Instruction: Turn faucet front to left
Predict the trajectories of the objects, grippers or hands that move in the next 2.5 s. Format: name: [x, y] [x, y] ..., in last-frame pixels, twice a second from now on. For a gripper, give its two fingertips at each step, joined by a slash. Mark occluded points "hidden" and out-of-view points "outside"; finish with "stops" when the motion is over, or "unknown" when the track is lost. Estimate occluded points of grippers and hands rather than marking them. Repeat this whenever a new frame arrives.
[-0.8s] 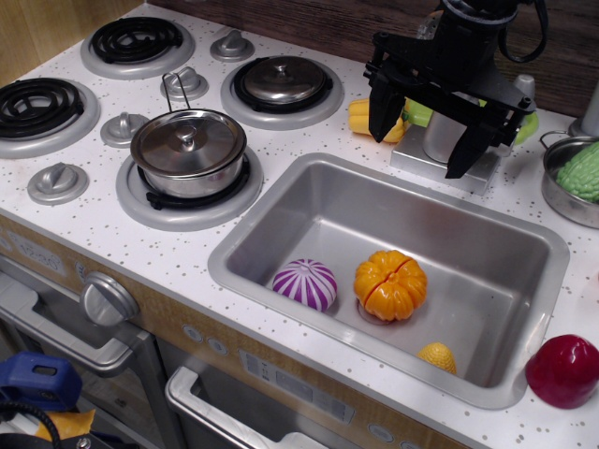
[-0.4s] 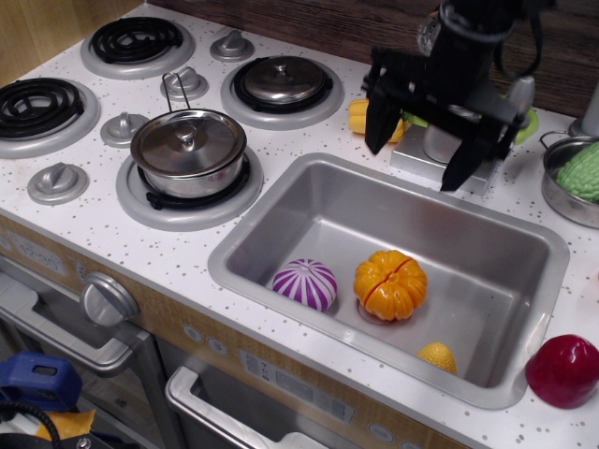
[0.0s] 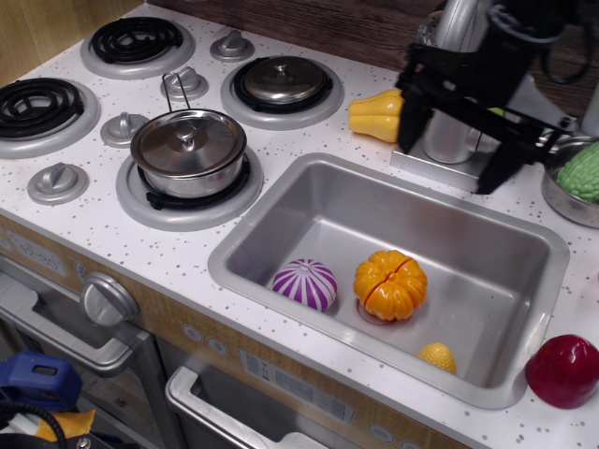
silver faucet spout: [455, 47] [455, 47] [451, 45] [435, 40] [421, 33] [416, 27]
black robot gripper: [404, 152]/[480, 194] [442, 139]/[514, 180] [443, 131]/[511, 173] [415, 120]/[476, 163] [398, 77]/[453, 123] [379, 50]/[429, 94]

